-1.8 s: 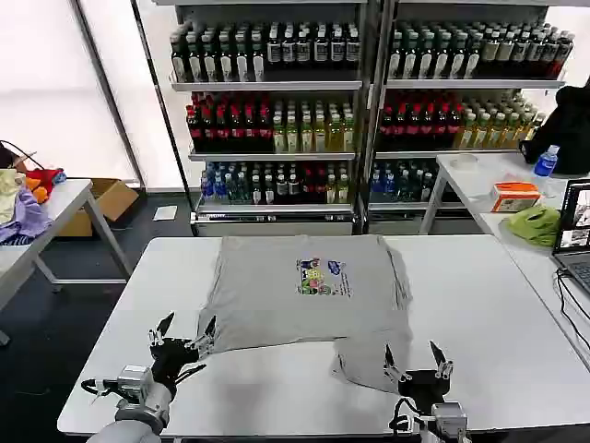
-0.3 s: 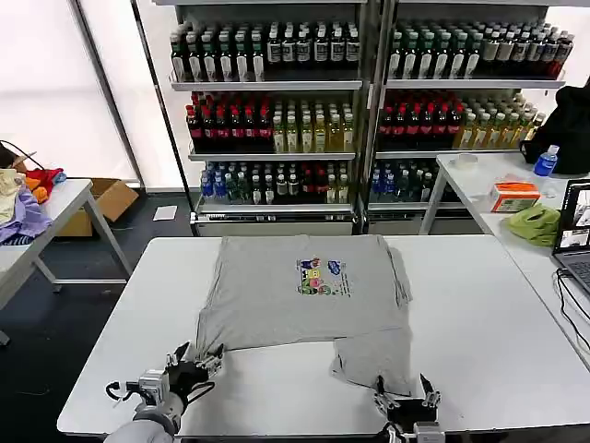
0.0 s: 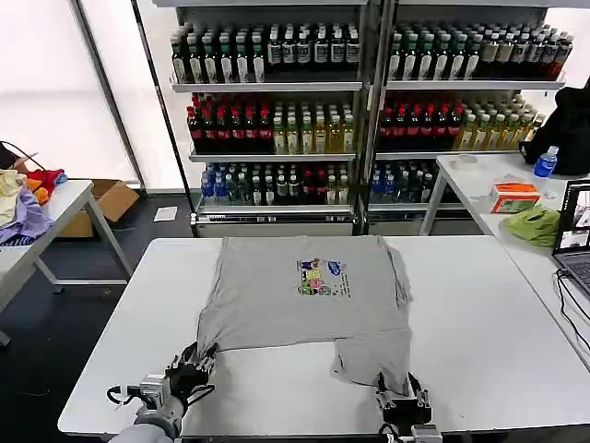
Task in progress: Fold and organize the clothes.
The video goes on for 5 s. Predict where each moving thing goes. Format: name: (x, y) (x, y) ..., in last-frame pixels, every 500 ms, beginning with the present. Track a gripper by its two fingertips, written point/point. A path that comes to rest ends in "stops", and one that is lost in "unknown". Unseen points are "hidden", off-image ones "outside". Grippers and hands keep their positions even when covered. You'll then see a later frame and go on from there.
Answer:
gray printed shirt: (312, 297) (312, 299) (312, 297) (309, 287) (307, 276) (306, 271) stops
robot's left gripper: (211, 353)/(211, 353) (216, 354)/(217, 354) (212, 331)/(213, 331) (214, 306)/(214, 306) (218, 281)/(218, 281) (224, 266)/(224, 266) (212, 263)/(240, 264) (203, 269)/(231, 270) (206, 282)/(234, 284) (204, 286)/(232, 287) (220, 293)/(221, 293)
robot's right gripper: (392, 373)/(392, 373) (391, 373)/(391, 373) (394, 341)/(394, 341) (397, 298)/(397, 298) (395, 257)/(395, 257) (390, 239)/(390, 239) (367, 249)/(395, 246) (373, 247)/(402, 248) (391, 271)/(422, 272) (389, 282)/(419, 283) (395, 286)/(409, 287)

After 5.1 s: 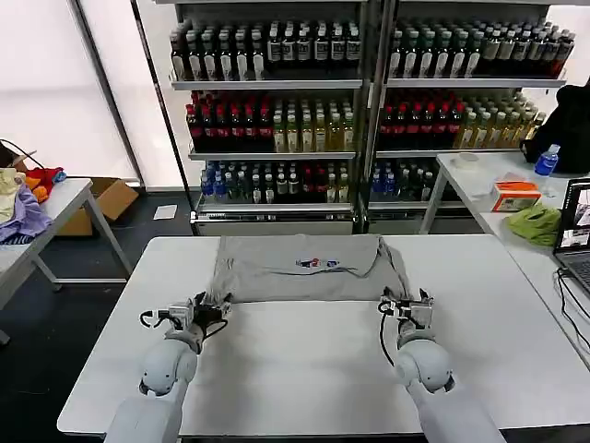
gray printed shirt: (307, 269) (308, 271) (309, 272) (307, 280) (307, 305) (312, 326) (313, 337) stops
robot's left gripper: (222, 295)/(222, 295) (221, 299)/(221, 299) (226, 300)/(226, 300) (212, 307)/(213, 307) (204, 340)/(205, 340) (189, 359)/(215, 362) (171, 359)/(208, 363) (160, 313)/(197, 317) (176, 283)/(208, 288) (184, 275)/(213, 279) (199, 274)/(226, 277)
robot's right gripper: (403, 290)/(403, 290) (402, 295)/(402, 295) (404, 294)/(404, 294) (408, 302)/(408, 302) (422, 338)/(422, 338) (411, 367)/(451, 369) (424, 370)/(467, 374) (424, 294)/(464, 297) (382, 252)/(414, 248) (368, 249)/(396, 243) (367, 247)/(394, 243)

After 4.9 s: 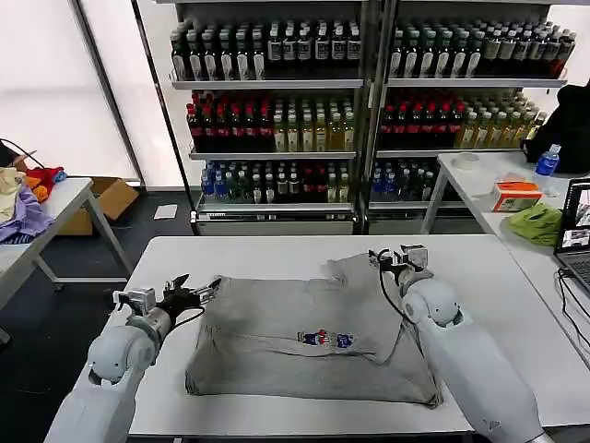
gray printed shirt: (313, 337) (313, 337) (313, 337) (313, 337) (311, 335) (310, 333) (309, 332) (308, 343) (308, 352) stops
robot's left gripper: (196, 274)/(223, 278) (210, 270)/(236, 274) (223, 272)/(234, 274) (229, 281)/(230, 281) (228, 284)/(229, 284) (222, 275)/(222, 275) (216, 280)/(216, 280) (220, 304)/(220, 305) (222, 317)/(222, 317) (221, 324)/(222, 324) (205, 321)/(233, 329)
robot's right gripper: (369, 247)/(396, 243) (362, 246)/(388, 243) (358, 256)/(383, 253) (367, 262)/(367, 262) (370, 263)/(370, 263) (370, 244)/(370, 244) (374, 253)/(374, 253) (397, 284)/(397, 284) (410, 314)/(410, 314) (414, 329)/(414, 329) (396, 343)/(429, 343)

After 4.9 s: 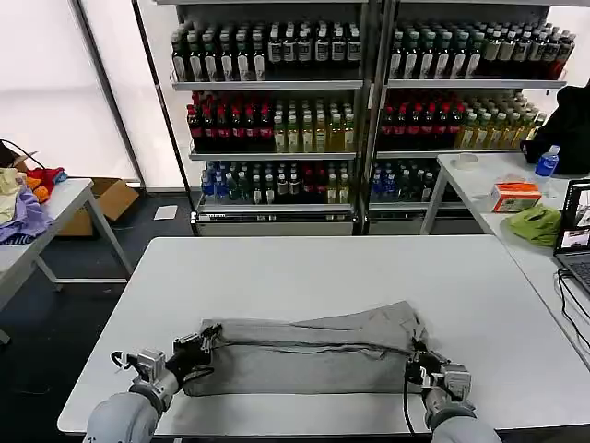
gray printed shirt: (310, 355) (310, 355) (311, 355) (311, 355) (311, 355) (290, 351) (208, 339) (195, 337) (220, 339) (231, 340) (235, 341)
robot's left gripper: (207, 322)/(235, 330) (199, 320)/(229, 327) (195, 330)/(226, 334) (211, 340)/(212, 340) (216, 344)/(216, 344) (192, 322)/(192, 322) (91, 292)/(91, 292) (132, 298)/(132, 298) (217, 310)/(217, 310) (255, 314)/(255, 314) (267, 318)/(267, 318)
robot's right gripper: (406, 339)/(418, 339) (404, 339)/(439, 339) (410, 310)/(449, 310) (405, 302)/(444, 301) (406, 298)/(445, 298) (401, 289)/(439, 288) (394, 289)/(432, 288) (407, 291)/(446, 292) (421, 297)/(462, 300) (427, 303)/(467, 306) (424, 305)/(464, 308)

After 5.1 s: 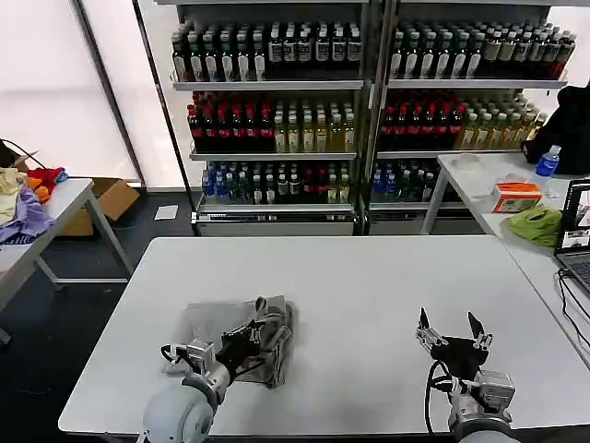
gray printed shirt: (235, 341) (239, 341) (240, 341) (240, 341) (240, 341) (241, 341) (242, 341) (236, 340) (205, 335) (159, 329) (127, 324)
robot's left gripper: (268, 317)/(268, 317) (267, 319)/(295, 323) (289, 322)/(315, 320) (237, 297)/(262, 290) (189, 304)/(219, 302) (188, 314)/(216, 313) (202, 321)/(203, 321) (205, 327)/(206, 327) (172, 320)/(172, 320) (66, 290)/(66, 290) (131, 284)/(131, 284)
robot's right gripper: (422, 306)/(462, 309) (416, 307)/(455, 310) (417, 304)/(457, 306) (408, 301)/(447, 302) (400, 301)/(439, 301) (397, 302)/(436, 302) (393, 301)/(431, 301) (393, 301)/(431, 301) (393, 297)/(431, 296) (386, 295)/(424, 294) (402, 297)/(441, 298)

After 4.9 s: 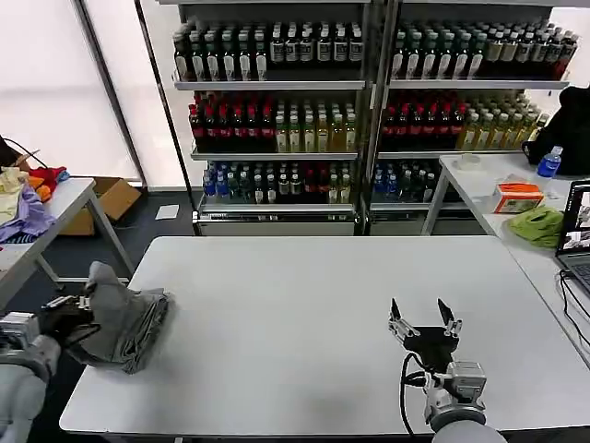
gray printed shirt: (118, 323) (165, 326) (212, 329) (224, 332) (228, 332) (228, 332) (227, 332) (228, 332) (242, 329) (282, 320) (313, 312)
robot's left gripper: (107, 284)/(107, 284) (225, 288)/(225, 288) (253, 298)/(283, 306) (252, 284)/(283, 288) (201, 279)/(233, 279) (175, 278)/(208, 278) (168, 282)/(202, 282) (169, 289)/(202, 288) (168, 291)/(202, 291) stops
robot's right gripper: (397, 296)/(437, 296) (412, 305)/(452, 307) (411, 308)/(450, 310) (393, 312)/(430, 312) (338, 296)/(368, 299) (283, 298)/(311, 302) (265, 304)/(288, 308) (281, 310)/(281, 310) (294, 309)/(294, 309) (333, 296)/(333, 296) (364, 279)/(368, 280)

